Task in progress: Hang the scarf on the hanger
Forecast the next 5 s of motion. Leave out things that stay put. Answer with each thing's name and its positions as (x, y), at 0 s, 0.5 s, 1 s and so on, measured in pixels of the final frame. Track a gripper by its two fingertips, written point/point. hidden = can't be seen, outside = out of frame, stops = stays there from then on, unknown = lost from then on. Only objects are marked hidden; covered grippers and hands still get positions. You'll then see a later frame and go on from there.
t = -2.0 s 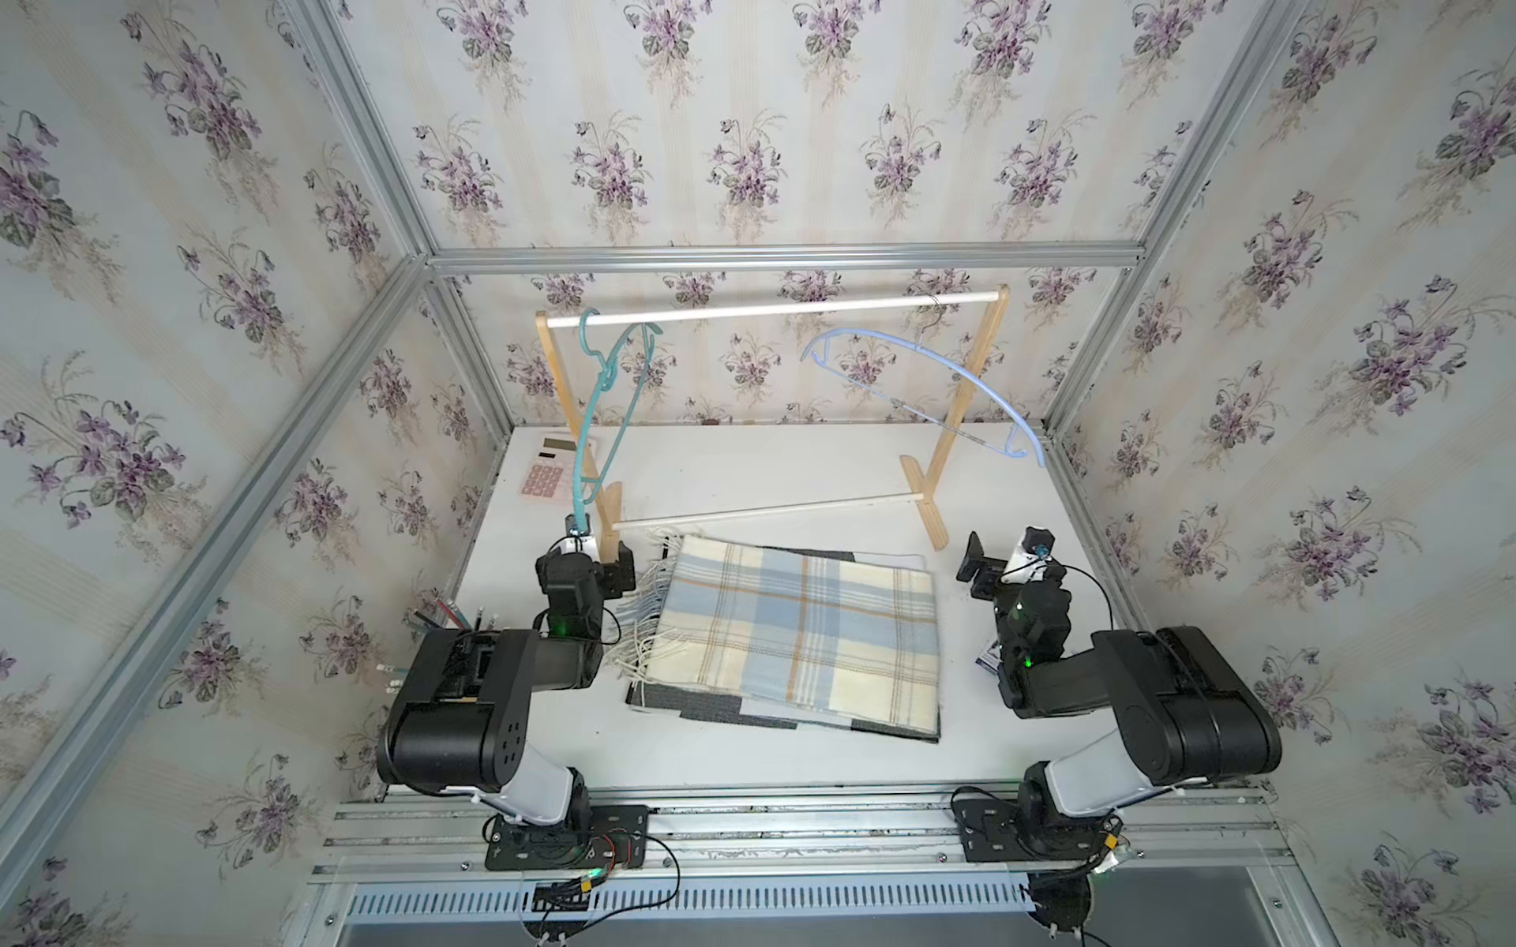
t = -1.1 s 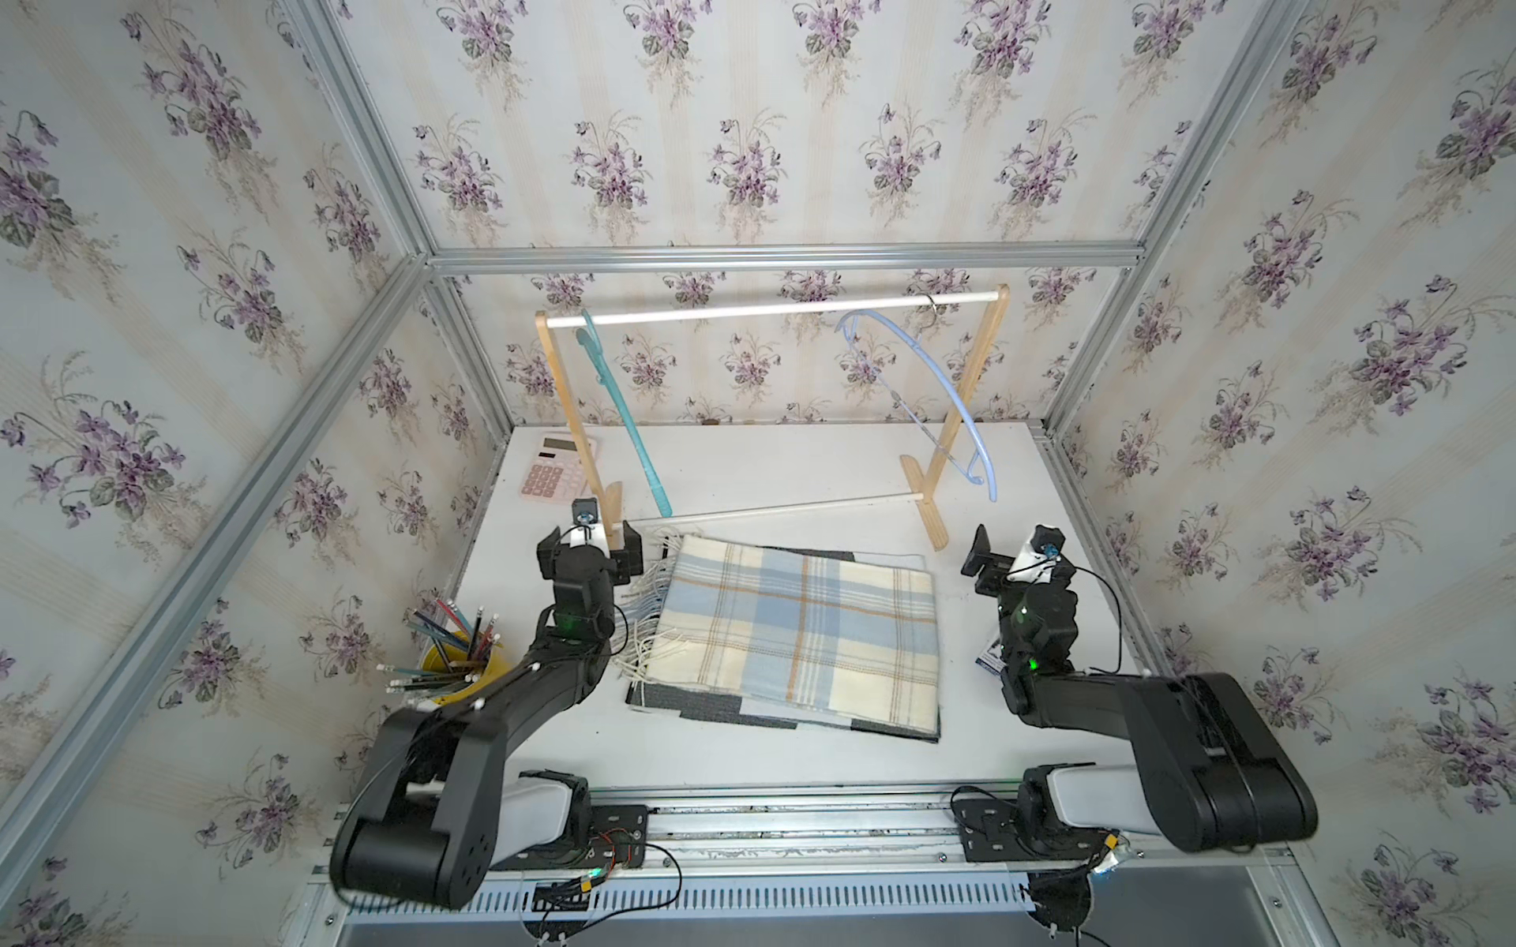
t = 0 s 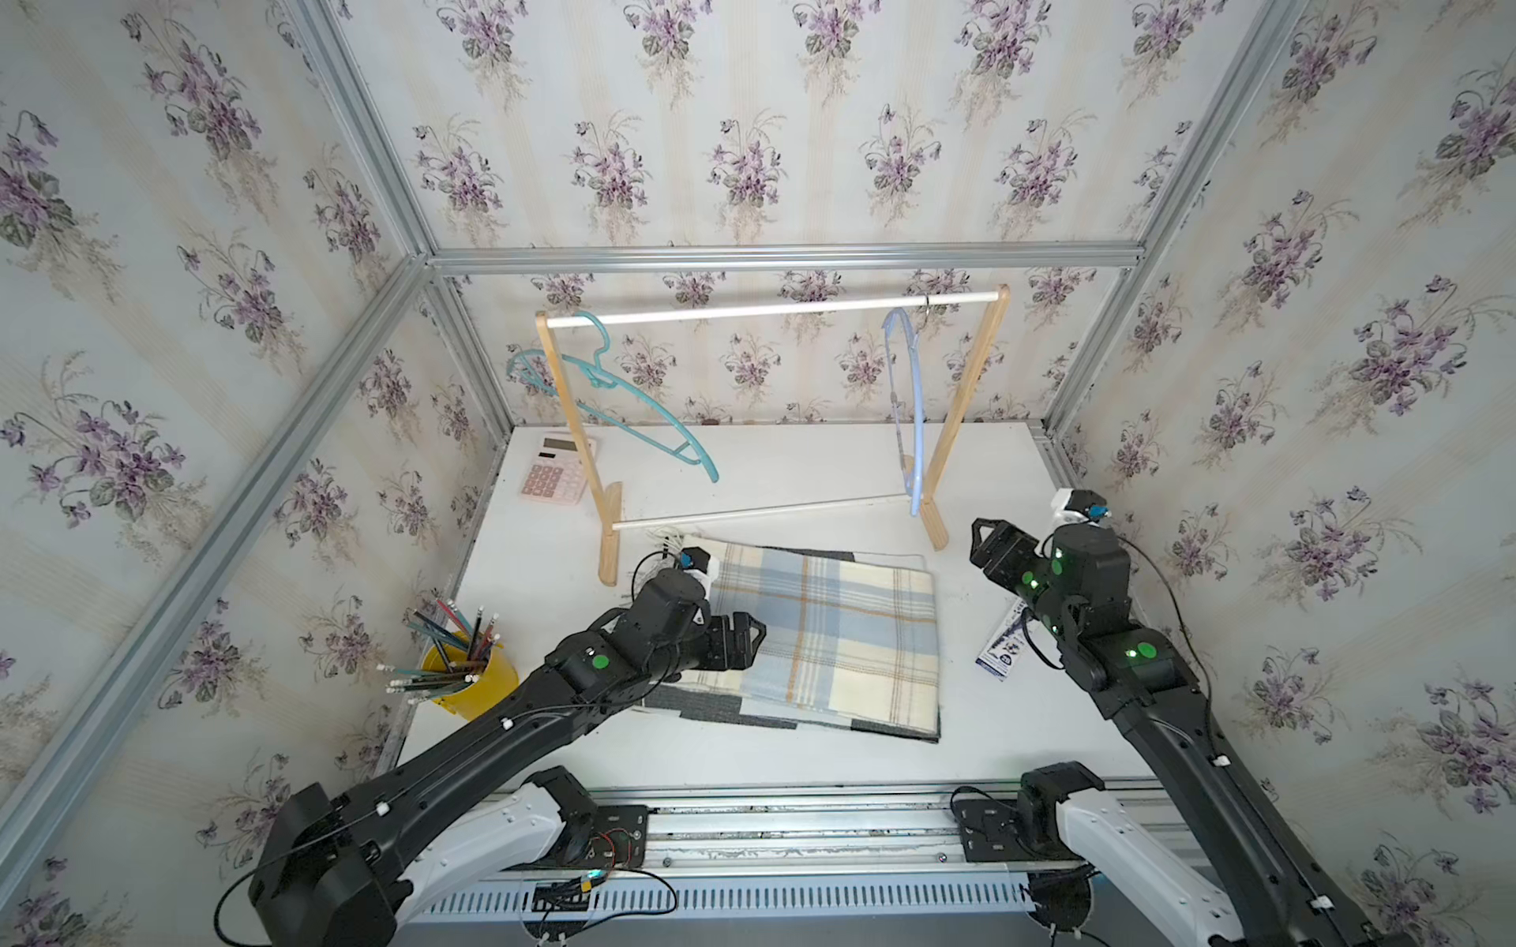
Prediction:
teal plastic hanger: (616, 402) (623, 410) (617, 414) (602, 419) (604, 417) (609, 412) (609, 415) (599, 419) (592, 393) (635, 421) (711, 502)
light blue hanger: (910, 398) (905, 398) (897, 394) (893, 386) (888, 384) (891, 386) (894, 389) (898, 393) (879, 393) (893, 398) (892, 399)
robot's left gripper: (714, 630)/(763, 631) (735, 633)/(783, 636) (729, 608)/(776, 613) (697, 558)/(749, 561) (583, 476)/(623, 472) (540, 447)/(612, 444) (575, 449)/(622, 447) (606, 441)/(619, 440) (610, 430)/(616, 430) (655, 453)/(659, 453) (762, 573)/(765, 574)
robot's right gripper: (975, 523)/(1017, 547) (910, 441)/(966, 451) (896, 433)/(954, 442) (881, 442)/(937, 450) (831, 547)/(871, 540) (818, 567)/(855, 557) (819, 569)/(856, 558) (821, 567)/(859, 555) (825, 564)/(863, 552) (832, 566)/(871, 555) (831, 545)/(849, 540)

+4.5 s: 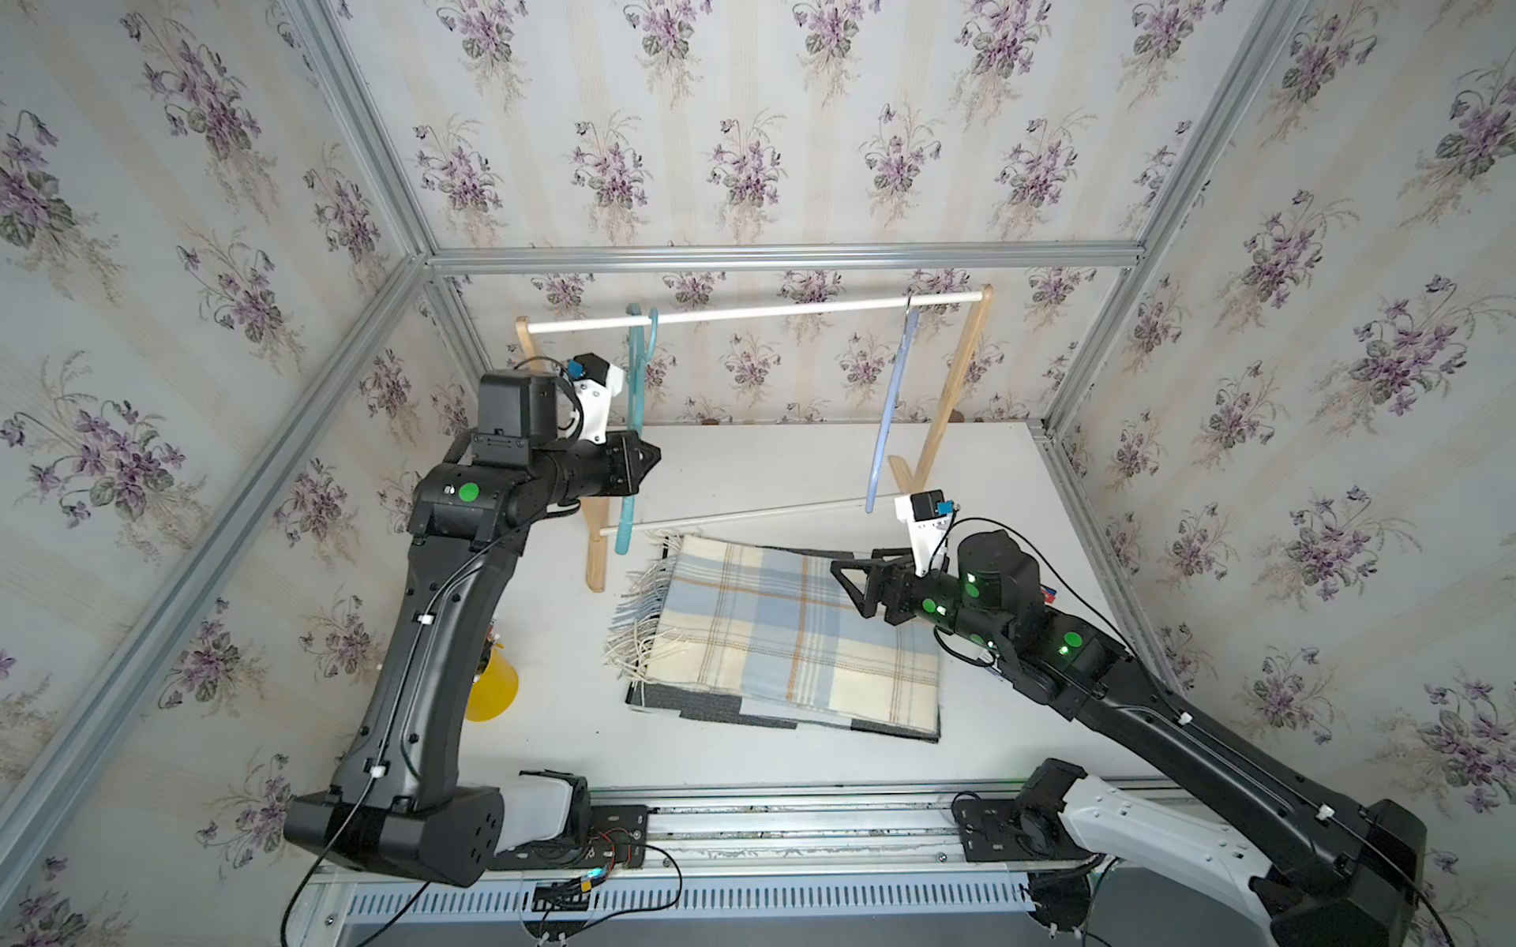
teal plastic hanger: (635, 421) (711, 502) (787, 582) (794, 586) (800, 591) (799, 597) (791, 602) (752, 605) (782, 633) stops
robot's left gripper: (655, 453)/(659, 453) (763, 573)/(766, 575) (788, 630)/(791, 632) (796, 635)/(798, 637) (736, 572)/(786, 602) (776, 540)/(802, 555) (800, 546)/(802, 547) (737, 546)/(742, 547) (755, 577)/(759, 576) stops
robot's right gripper: (832, 566)/(871, 555) (831, 545)/(849, 540) (831, 516)/(829, 536) (814, 516)/(814, 517) (819, 523)/(819, 526) (813, 533)/(814, 537) (811, 537)/(812, 541) (901, 564)/(925, 588) (928, 643)/(949, 659) (934, 650)/(937, 652) (889, 613)/(891, 614)

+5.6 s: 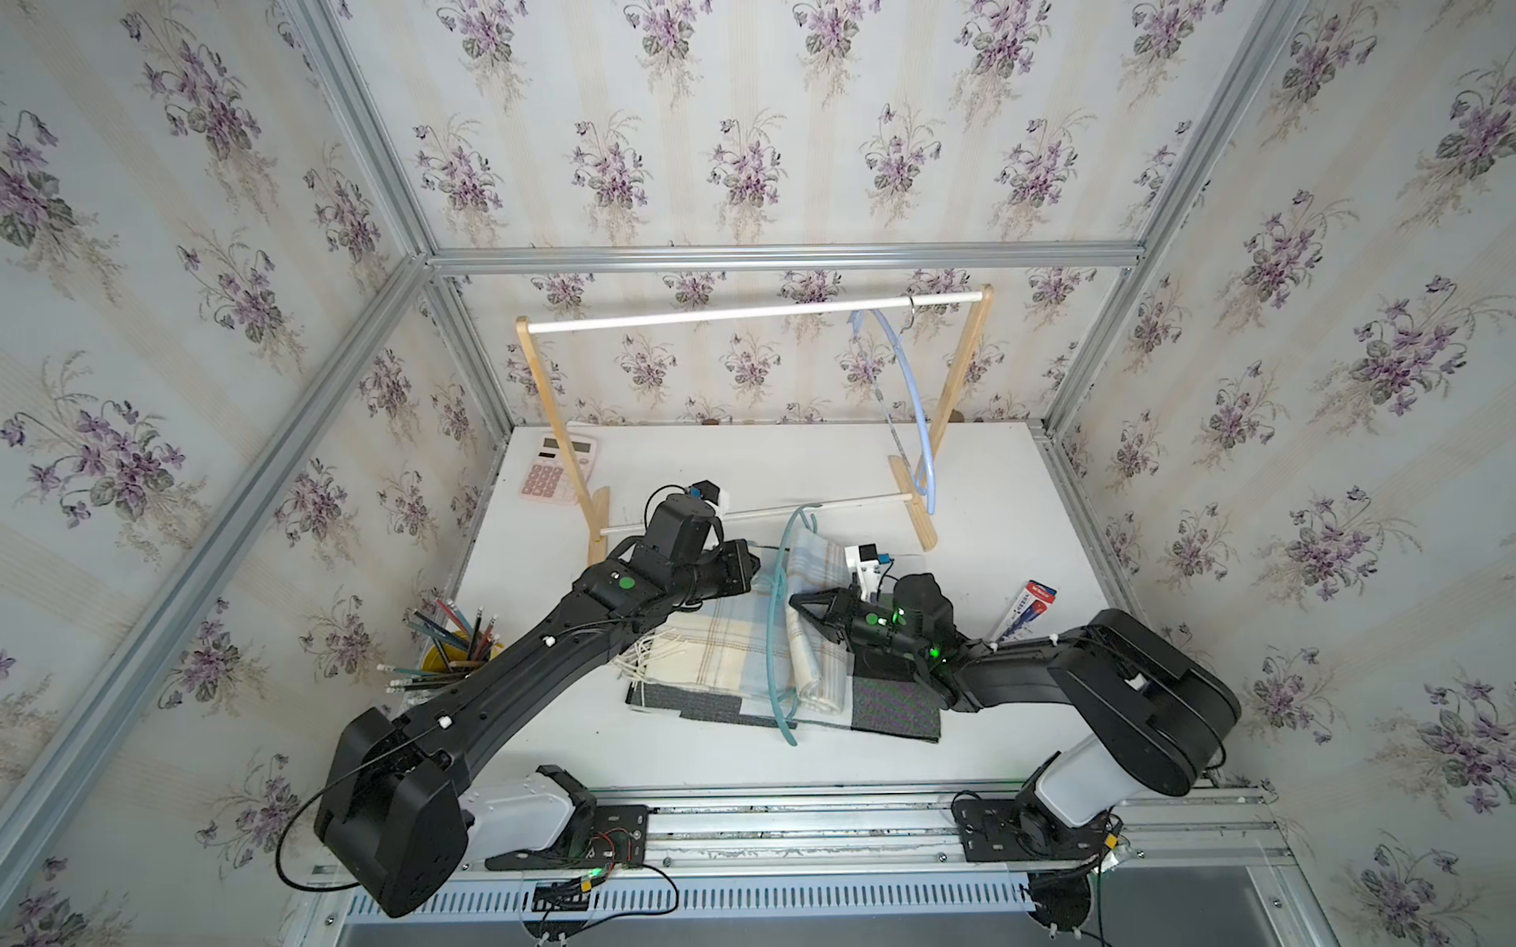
teal plastic hanger: (784, 616) (779, 606) (772, 620) (776, 623) (779, 625) (788, 628) (813, 623) (829, 620) (836, 618) stops
robot's left gripper: (756, 565)/(759, 564) (765, 551)/(768, 550) (772, 557)/(775, 556) (767, 564)/(770, 564) (761, 568)/(764, 567) (783, 569)/(787, 569) (791, 557)/(796, 557) (799, 557)/(804, 556) (806, 556)/(810, 555) (731, 565)/(793, 559) (778, 608)/(814, 601)
robot's right gripper: (791, 602)/(791, 603) (760, 579)/(761, 581) (737, 606)/(738, 607) (765, 614)/(783, 626) (779, 607)/(798, 618) (820, 616)/(851, 615) (814, 669)/(851, 657) (797, 639)/(830, 634) (816, 629)/(820, 629) (838, 625)/(846, 625) (847, 626)/(854, 627)

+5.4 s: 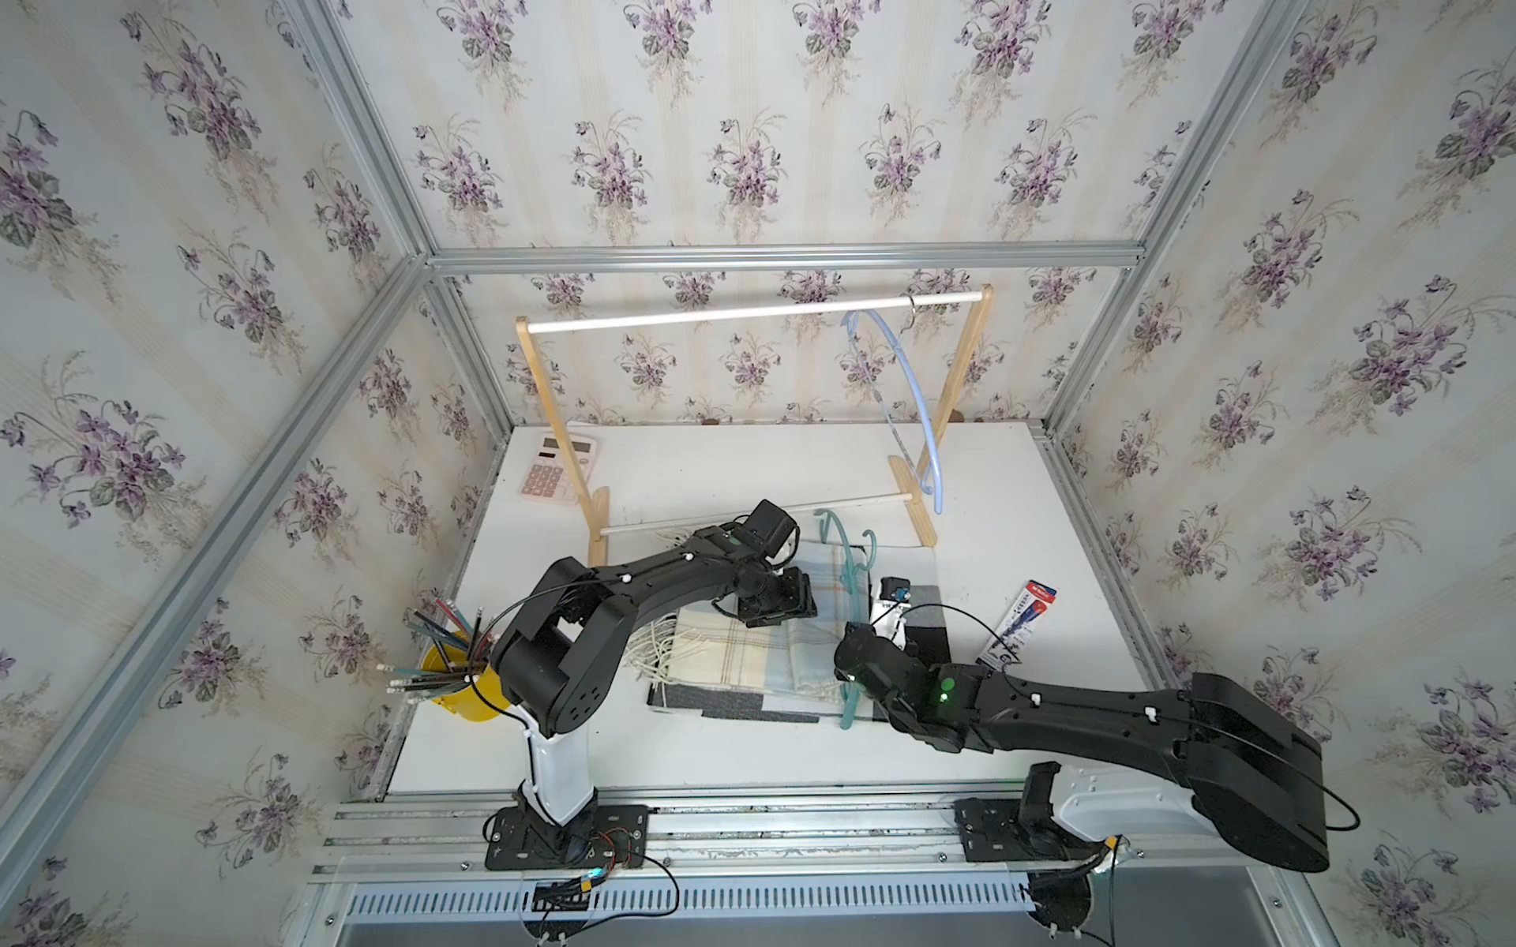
teal plastic hanger: (850, 611) (857, 597) (815, 490) (779, 478) (793, 476) (812, 450) (811, 462) (811, 457) (812, 442) (812, 426) (812, 424)
cream and blue plaid scarf: (751, 625) (760, 616) (744, 561) (720, 533) (720, 528) (756, 530) (773, 530) (777, 522) (772, 508) (767, 495) (769, 489)
robot's left gripper: (782, 621)/(815, 614) (797, 575)/(800, 575) (701, 526)/(703, 525) (677, 486)/(679, 485) (665, 498)/(667, 497) (700, 567)/(702, 566) (699, 582)/(731, 558) (666, 543)/(701, 521) (680, 591)/(713, 565) (727, 603)/(747, 583) (756, 569)/(764, 556)
robot's right gripper: (850, 627)/(857, 628) (857, 609)/(864, 609) (840, 516)/(848, 515) (826, 505)/(834, 503) (835, 494)/(842, 492) (852, 467)/(860, 466) (858, 466)/(865, 463) (828, 491)/(836, 487) (834, 477)/(841, 472) (858, 447)/(867, 444) (863, 440)/(872, 439)

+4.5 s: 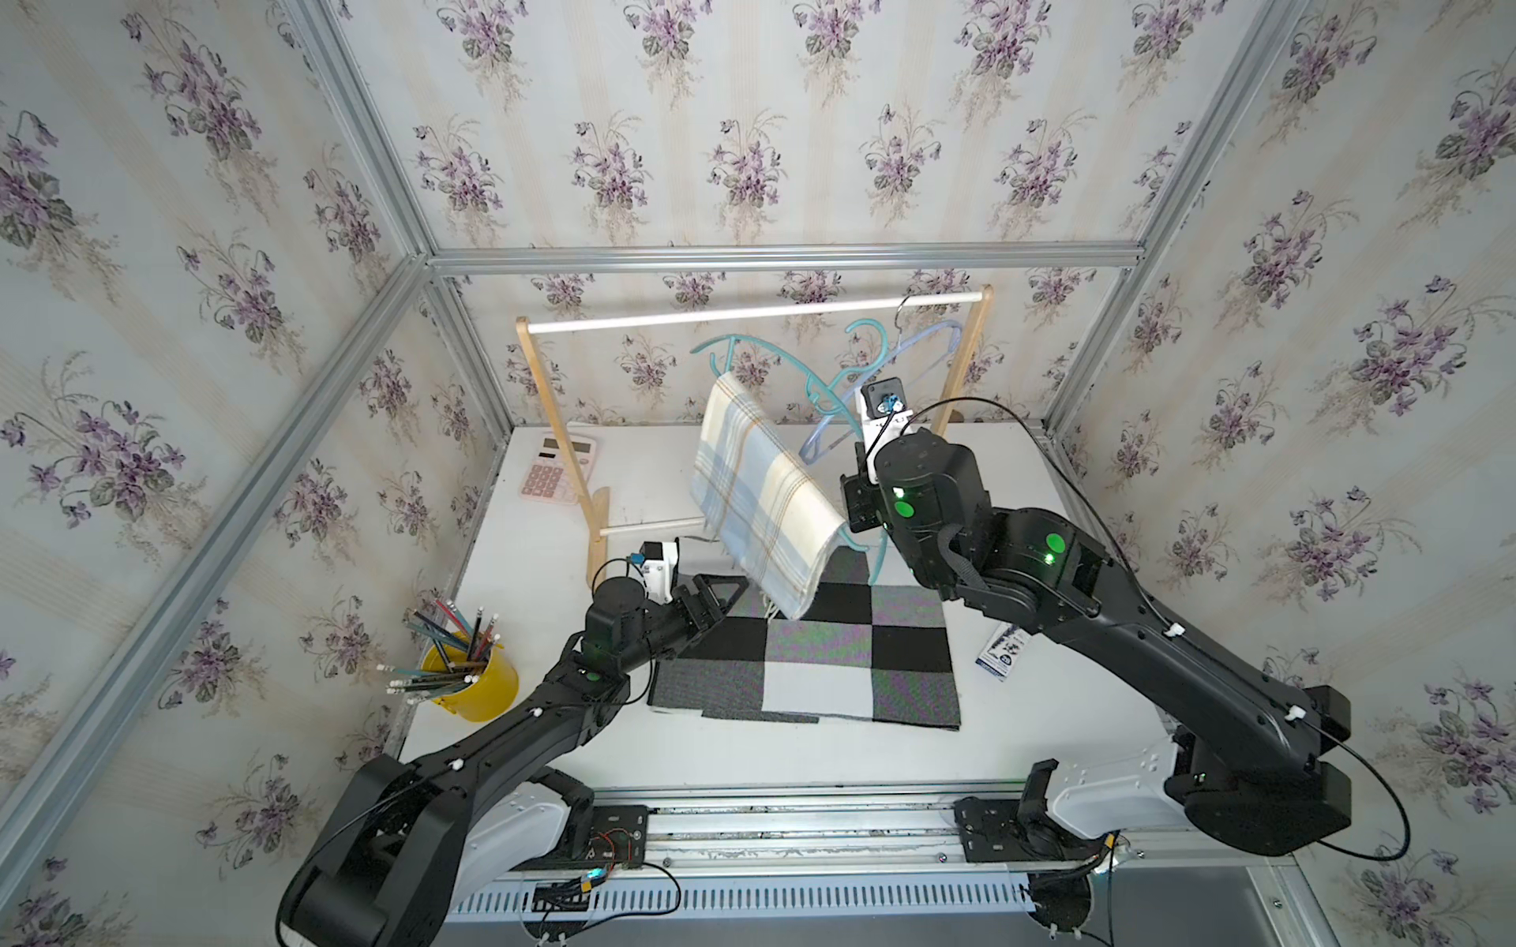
teal plastic hanger: (812, 426) (812, 424) (822, 424) (834, 424) (835, 428) (826, 436) (796, 447) (760, 457) (742, 433) (720, 407) (700, 399)
cream and blue plaid scarf: (767, 495) (769, 489) (774, 489) (778, 490) (783, 494) (788, 503) (770, 518) (742, 521) (731, 500) (709, 466) (694, 454)
robot's left gripper: (727, 603)/(747, 583) (756, 569)/(764, 556) (767, 549)/(769, 545) (734, 544)/(734, 543) (744, 563)/(745, 562) (734, 556)/(751, 541) (679, 529)/(704, 513) (690, 469)/(723, 437) (692, 458)/(728, 425) (595, 565)/(636, 543) (590, 602)/(635, 583)
robot's right gripper: (858, 447)/(867, 444) (863, 440)/(872, 439) (859, 438)/(867, 436) (878, 437)/(887, 436) (887, 442)/(896, 440) (870, 444)/(878, 441) (848, 462)/(855, 459) (815, 482)/(822, 477) (801, 460)/(808, 456) (750, 417)/(757, 413) (719, 398)/(725, 395)

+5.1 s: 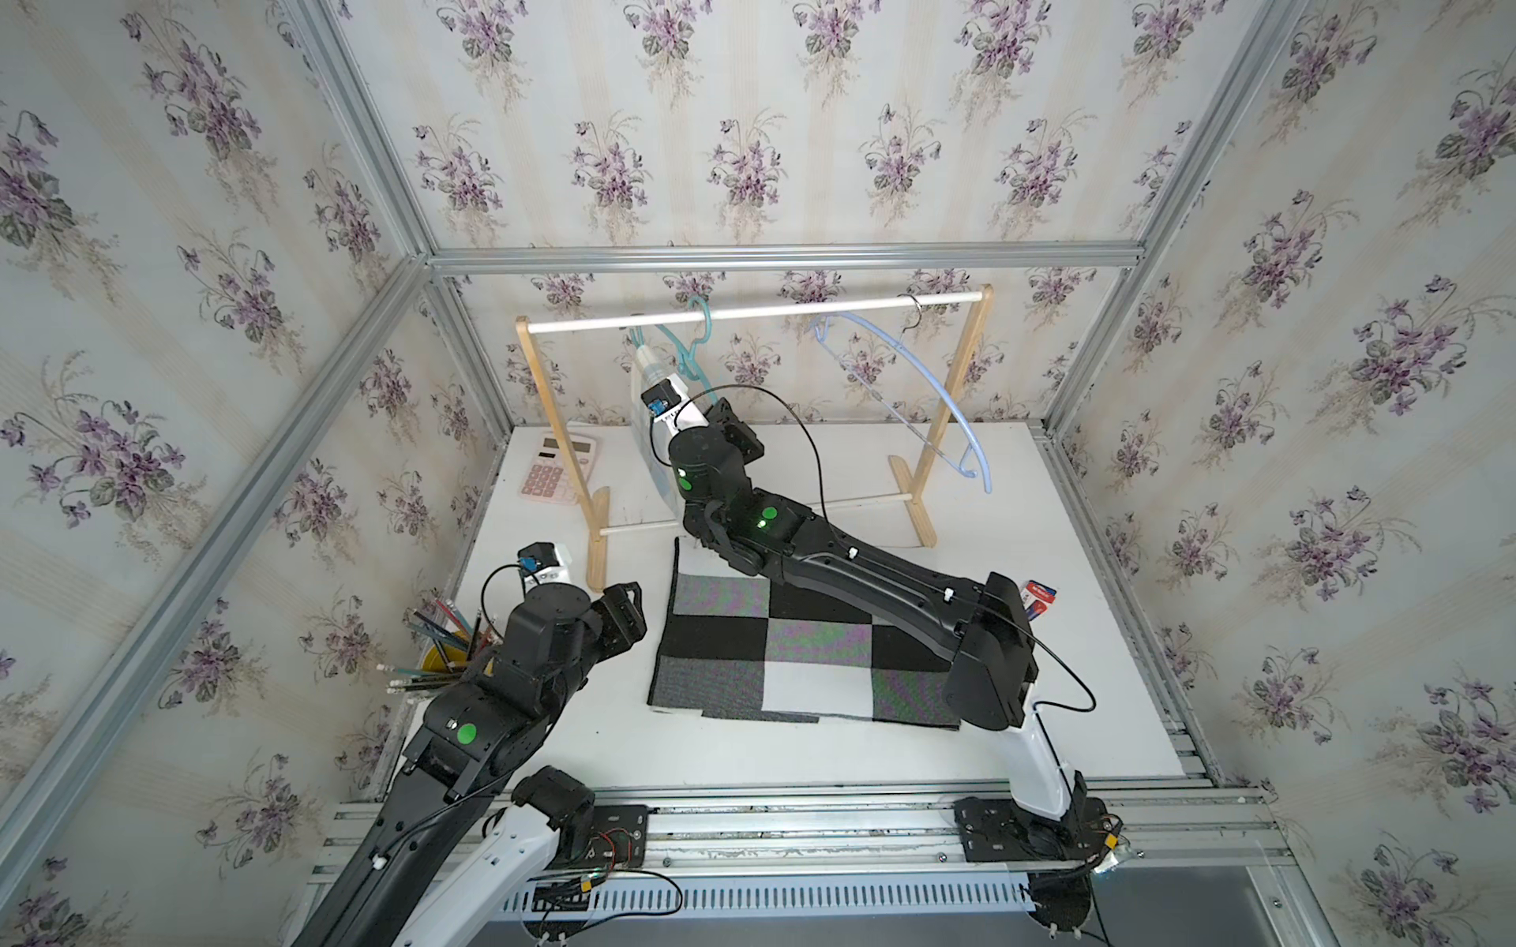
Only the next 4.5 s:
light blue hanger: (905, 388) (903, 384) (901, 380) (902, 381) (901, 383) (898, 391) (907, 395) (926, 393) (910, 474) (895, 555)
robot's left gripper: (594, 607)/(638, 587) (600, 610)/(644, 590) (608, 607)/(651, 590) (660, 608)/(697, 596) (677, 607)/(712, 599) (678, 608)/(714, 600) (677, 608)/(712, 600) (676, 608)/(712, 600) (673, 599)/(708, 590) (754, 562)/(799, 566)
robot's right gripper: (717, 404)/(723, 401) (691, 427)/(731, 406) (756, 465)/(826, 430) (948, 416)/(1020, 416) (930, 400)/(987, 390) (907, 404)/(937, 396) (900, 393)/(913, 389) (912, 386)/(919, 385) (922, 452)/(928, 451) (879, 598)/(886, 595)

